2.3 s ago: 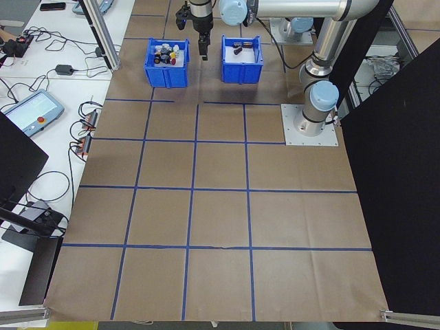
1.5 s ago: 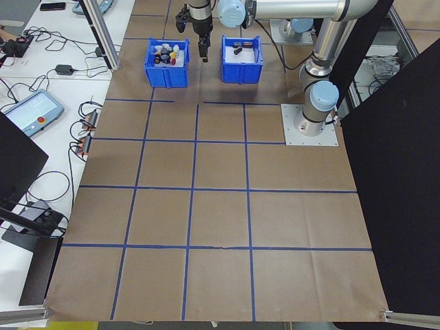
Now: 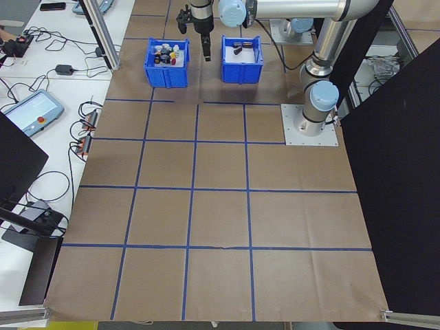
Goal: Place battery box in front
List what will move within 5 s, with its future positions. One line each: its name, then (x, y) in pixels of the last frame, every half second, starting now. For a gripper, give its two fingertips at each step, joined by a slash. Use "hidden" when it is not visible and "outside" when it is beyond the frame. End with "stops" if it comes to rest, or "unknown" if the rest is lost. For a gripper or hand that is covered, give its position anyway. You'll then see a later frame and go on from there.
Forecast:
blue bin with colored buttons: (167, 63) (167, 63) (167, 63) (167, 63) (167, 63) (167, 63) (167, 63) (166, 62) (162, 60) (163, 44) (166, 25)
robot's left gripper: (208, 60)/(207, 46) (211, 56)/(208, 42) (218, 51)/(211, 38) (231, 47)/(219, 37) (248, 48)/(231, 42) (254, 50)/(237, 46) (260, 47)/(244, 44) (266, 47)/(250, 47) (268, 50)/(251, 50) (268, 52)/(252, 53) (258, 57)/(257, 57)
robot's right gripper: outside outside outside (192, 16)/(176, 13) (193, 35)/(176, 33) (194, 48)/(177, 47) (195, 54)/(179, 54) (189, 58)/(185, 58) (183, 56)/(183, 56) (175, 40)/(175, 40) (173, 10)/(173, 10)

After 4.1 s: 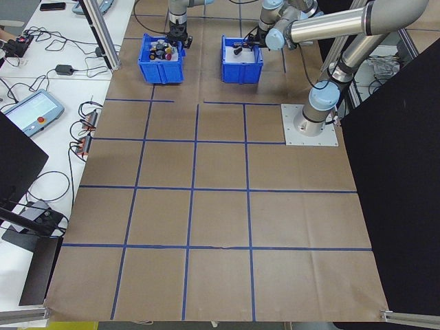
blue bin with colored buttons: (162, 59) (164, 40) (166, 21) (168, 2) (182, 3) (196, 4) (209, 5) (216, 4) (220, 7) (224, 12) (227, 18)
blue bin with black batteries: (242, 60) (239, 60) (237, 59) (234, 59) (213, 54) (191, 50) (170, 45) (169, 50) (170, 53) (171, 57) (172, 59)
robot's left gripper: (268, 50)/(252, 50) (267, 54)/(253, 54) (257, 57)/(257, 57) (250, 53)/(250, 53) (235, 55)/(235, 55) (211, 50)/(211, 50) (186, 40)/(185, 40) (187, 44)/(185, 44) (196, 46)/(181, 43) (191, 42)/(176, 38) (196, 43)/(181, 36)
robot's right gripper: (181, 54)/(181, 54) (174, 33)/(174, 33) (174, 5)/(174, 5) outside outside outside outside outside outside (235, 1)/(235, 1) (239, 10)/(239, 10)

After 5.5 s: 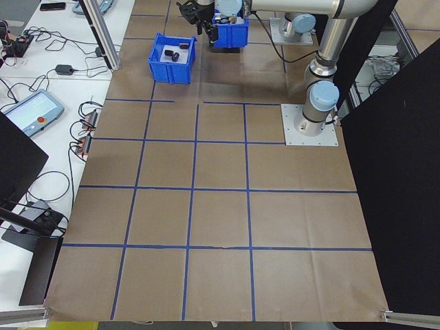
blue bin with colored buttons: (230, 27) (230, 36) (231, 44) (231, 49) (232, 54) stops
robot's left gripper: (210, 46)/(199, 35) (214, 51)/(214, 37) (219, 52)/(223, 39) (221, 59)/(226, 46) stops
robot's right gripper: (245, 20)/(245, 20) (244, 32)/(244, 32) (247, 38)/(247, 38) (247, 42)/(247, 42) (248, 48)/(245, 48) (255, 48)/(240, 46) (251, 40)/(235, 37) (237, 20)/(221, 15) (220, 4)/outside outside outside

